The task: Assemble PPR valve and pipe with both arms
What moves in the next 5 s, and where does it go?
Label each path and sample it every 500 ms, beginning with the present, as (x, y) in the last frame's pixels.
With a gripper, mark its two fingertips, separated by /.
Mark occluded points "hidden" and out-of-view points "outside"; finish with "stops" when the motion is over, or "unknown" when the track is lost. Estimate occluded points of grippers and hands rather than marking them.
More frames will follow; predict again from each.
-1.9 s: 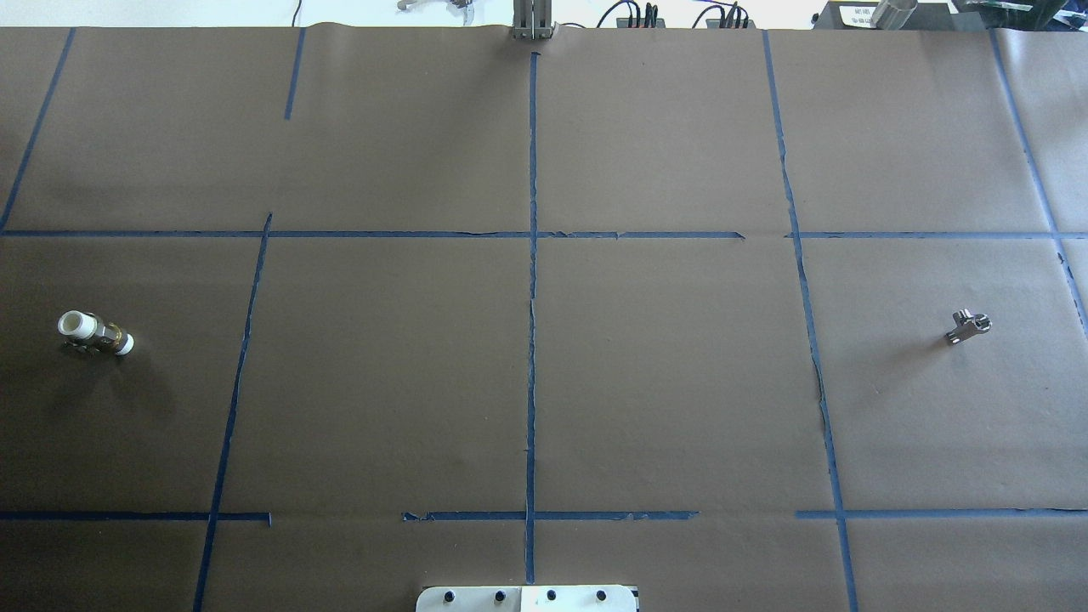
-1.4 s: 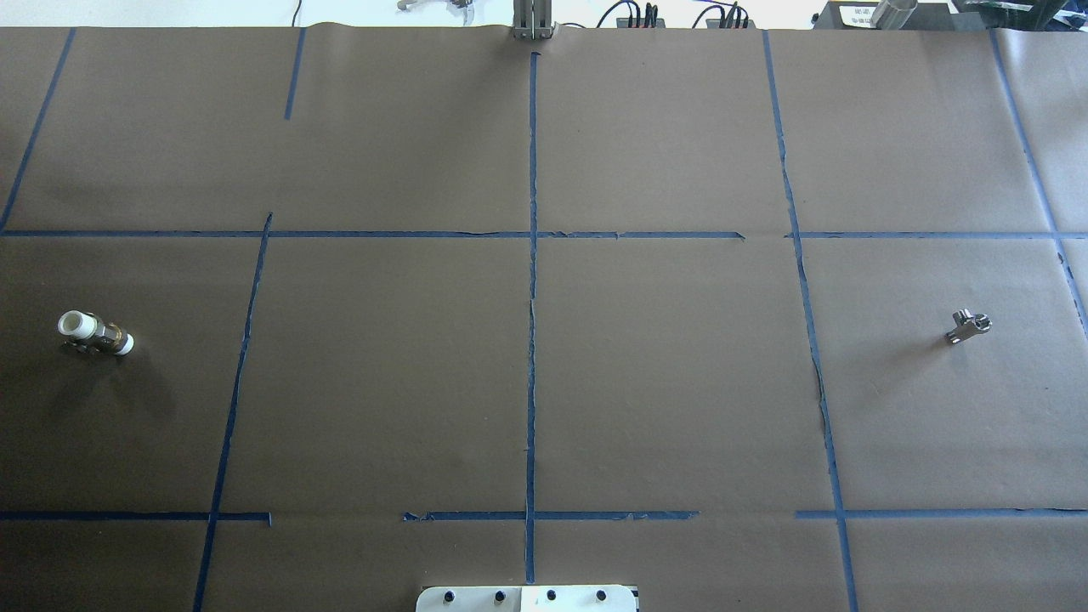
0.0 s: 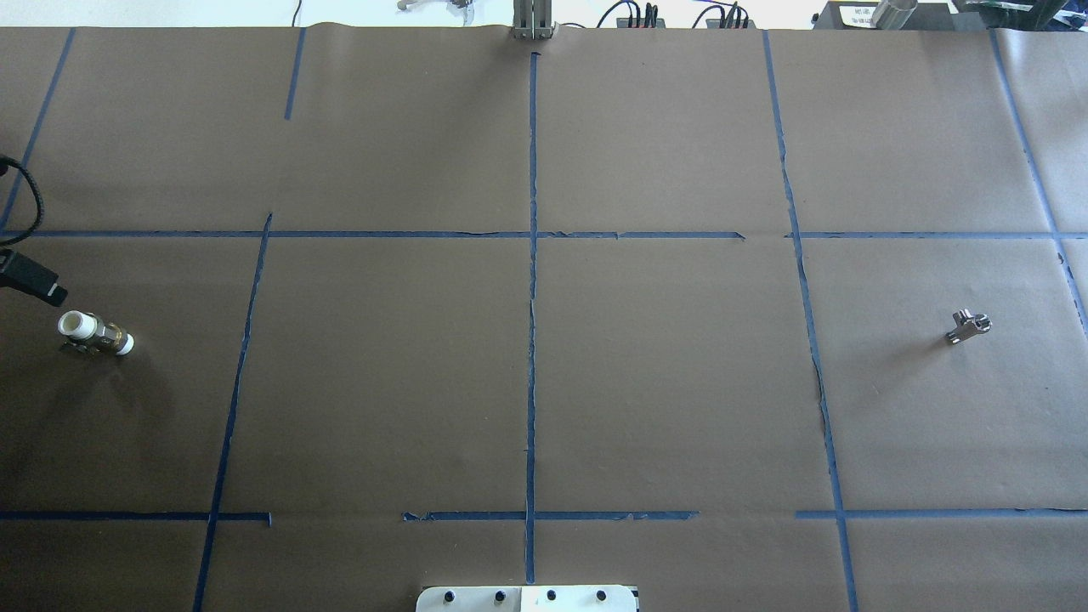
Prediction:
white PPR valve with brass body: (95, 335) (95, 335) (95, 335) (95, 335) (95, 335) (96, 334) (123, 332) (230, 328) (337, 323) (424, 316) (494, 306)
robot's left gripper: outside/(61, 299) (27, 302)/(90, 318) (41, 312)/(104, 328) (51, 317)/(112, 334) (56, 321)/(109, 336) (71, 327)/(100, 335) (76, 320)/(105, 328) (136, 284)/(167, 289) (298, 305)/(330, 306) (435, 308)/(467, 306) (503, 293)/(535, 290)

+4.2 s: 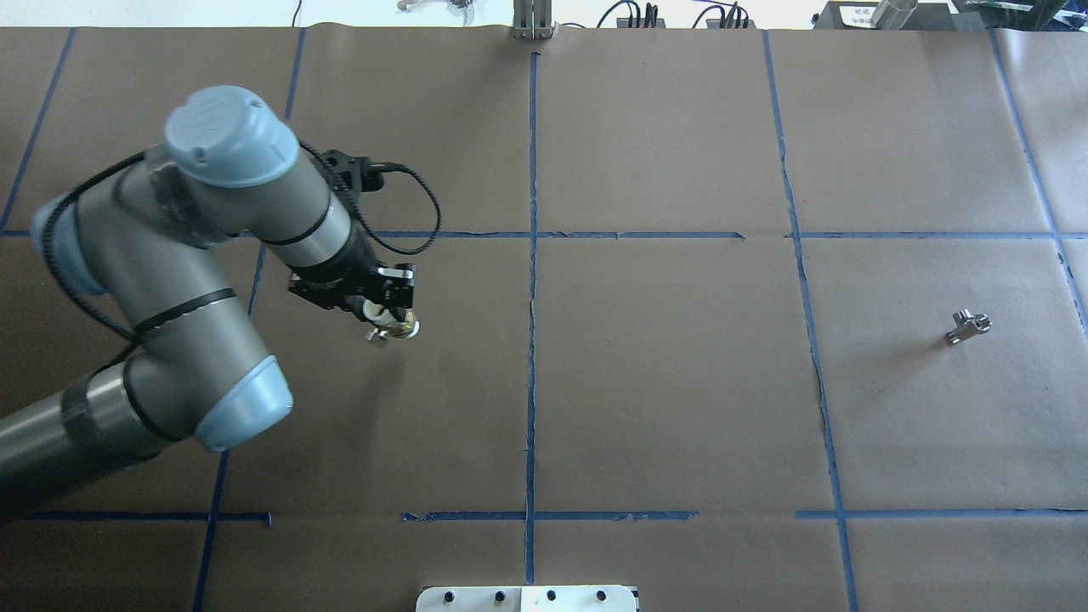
white PPR valve with brass body: (389, 321) (459, 311) (528, 301) (530, 308) (530, 316) (532, 321) stops
robot's left gripper: (369, 313)/(401, 312) (477, 300)/(508, 297) (514, 299)/(546, 296) (518, 316)/(549, 312) (516, 317)/(547, 313) (516, 318)/(547, 314) (518, 327)/(549, 323) (518, 330)/(550, 326) (513, 329)/(557, 324) (500, 327)/(562, 320) (483, 306)/(549, 296)
robot's right gripper: outside outside outside outside outside outside outside outside outside (1082, 261)/outside (1029, 254)/outside

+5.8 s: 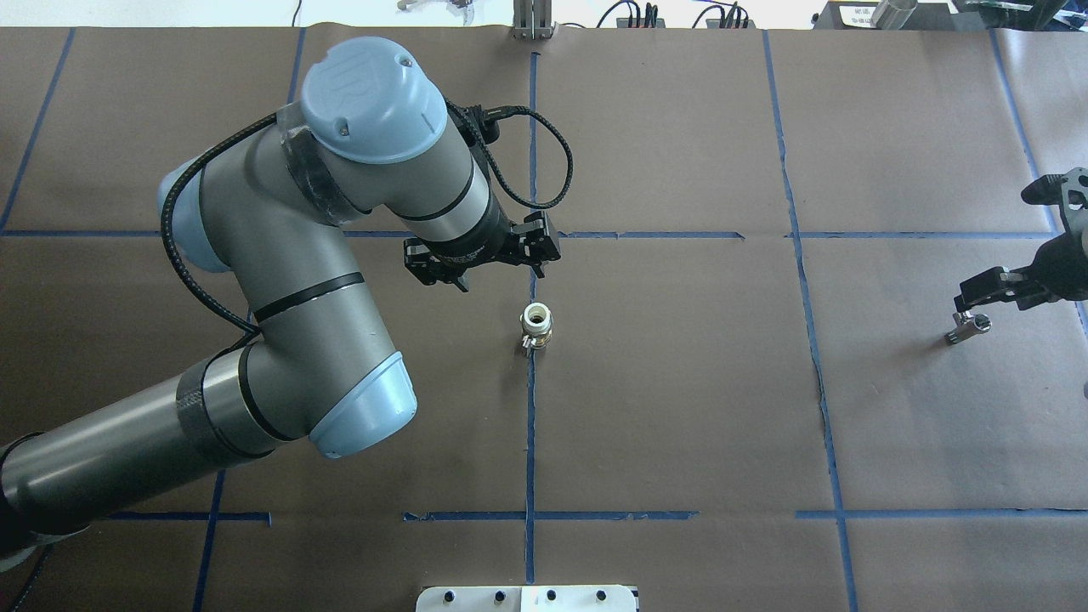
small chrome pipe fitting: (969, 326) (969, 326) (969, 326) (969, 325) (967, 322) (948, 307) (852, 265) (691, 263) (583, 281) (549, 287) (539, 303)
robot's left gripper: (470, 284)/(538, 271) (469, 281)/(538, 268) (466, 280)/(536, 267) (466, 280)/(535, 267) (465, 280)/(535, 266) (464, 277)/(534, 264) (425, 282)/(493, 270) (374, 290)/(437, 279) (359, 294)/(421, 283) stops
robot's right gripper: (958, 307)/(1016, 305) (952, 319)/(1009, 318) (946, 326)/(1002, 324) (947, 328)/(995, 326) (954, 330)/(982, 328) (945, 315)/(964, 315) (846, 259)/(865, 264) (661, 262)/(680, 272) (574, 278)/(594, 290) (539, 282)/(558, 295) (530, 299)/(549, 311)

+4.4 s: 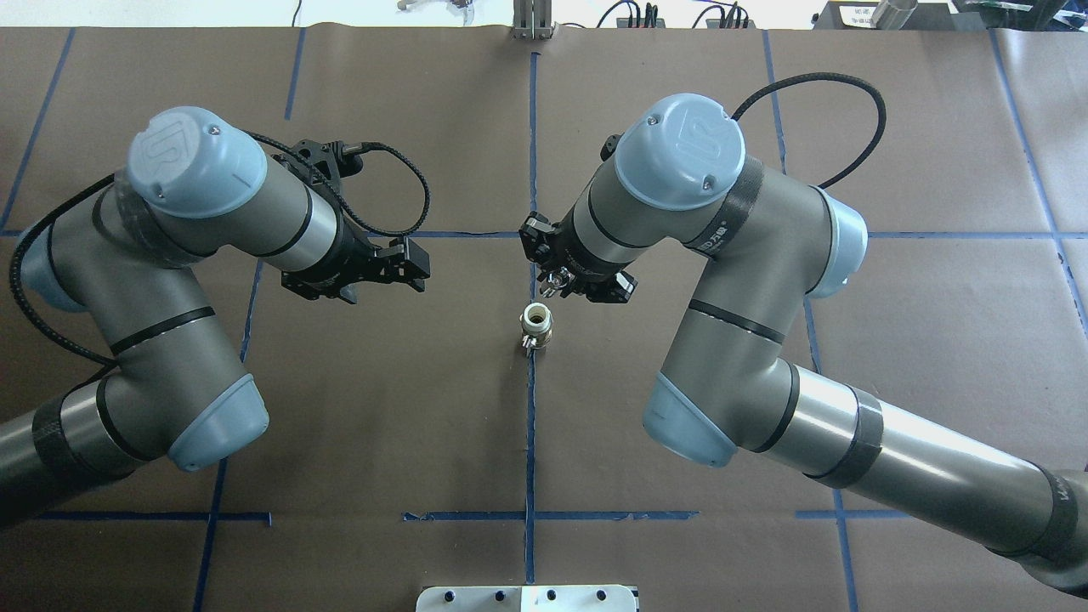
small chrome pipe fitting: (551, 284) (539, 302) stops
robot's left gripper: (358, 296)/(420, 284) (358, 296)/(420, 285) (358, 296)/(420, 284) (358, 295)/(420, 284) (359, 296)/(421, 285) (359, 296)/(421, 285) (359, 296)/(421, 285) (359, 296)/(421, 285) (360, 295)/(422, 284) (355, 292)/(417, 280) (315, 288)/(377, 280)
robot's right gripper: (543, 281)/(562, 293) (531, 296)/(550, 309) (530, 302)/(549, 314) (532, 303)/(551, 315) (531, 307)/(550, 320) (531, 308)/(550, 320) (532, 307)/(551, 319) (533, 308)/(552, 320) (522, 300)/(563, 326) (518, 282)/(574, 319) (622, 252)/(684, 287)

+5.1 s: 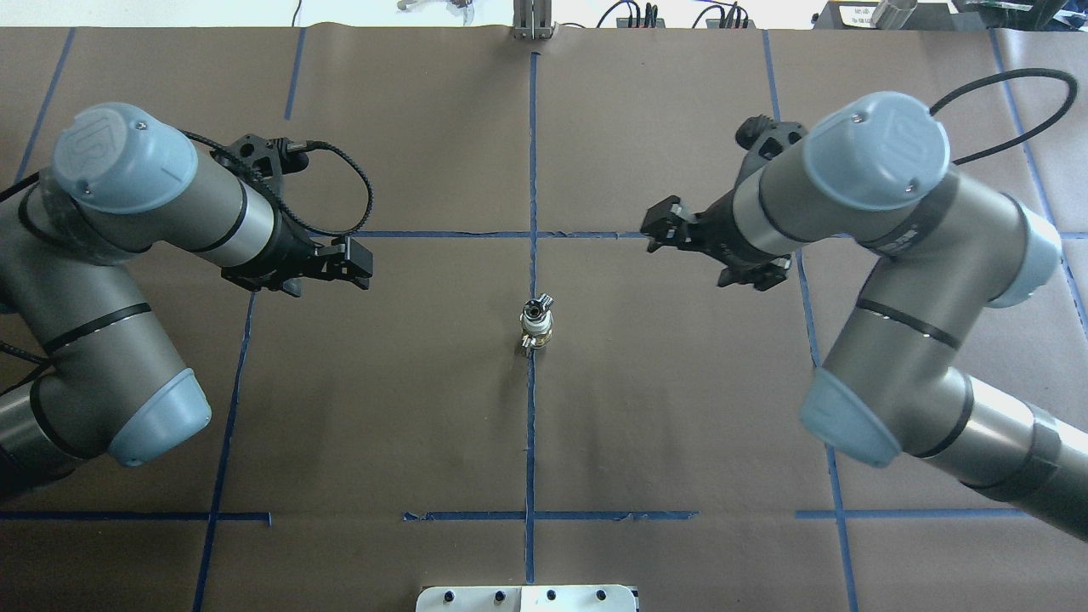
robot's left gripper: (303, 288)/(365, 281) (207, 270)/(272, 272) (45, 251)/(106, 267) outside outside outside outside outside outside stops
robot's right gripper: (653, 248)/(717, 279) (808, 241)/(876, 251) (986, 253)/(1053, 254) outside outside outside outside outside outside outside outside

